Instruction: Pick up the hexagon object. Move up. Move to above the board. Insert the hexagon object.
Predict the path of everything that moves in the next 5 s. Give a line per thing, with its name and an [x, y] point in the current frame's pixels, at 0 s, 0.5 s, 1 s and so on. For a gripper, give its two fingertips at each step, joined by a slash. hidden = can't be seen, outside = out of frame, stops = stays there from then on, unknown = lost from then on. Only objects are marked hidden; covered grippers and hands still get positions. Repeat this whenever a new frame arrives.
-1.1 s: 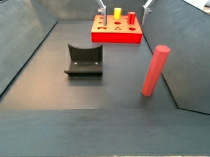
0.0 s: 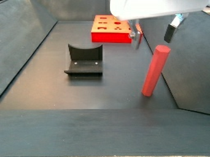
red hexagonal peg: [156, 70] [156, 70] [156, 70] [156, 70] [156, 69] [156, 69] [158, 62] [161, 46] [159, 29] [150, 18] [138, 10]
gripper: [136, 47]/[165, 41] [141, 56]/[168, 48] [145, 63]/[171, 55] [146, 68]/[172, 59] [153, 64]/[165, 60] [152, 64]/[164, 60] [154, 59]/[166, 56] [158, 42]/[171, 39] [158, 16]/[171, 12] outside outside

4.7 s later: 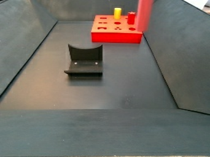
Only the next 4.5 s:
red hexagonal peg: [144, 14] [133, 7] [124, 1] hidden [127, 7] [131, 11] [134, 13] stops
gripper: outside outside outside outside outside outside [131, 0]/[140, 0] [133, 0]/[142, 0] [132, 2]/[141, 2] [131, 7]/[139, 7]

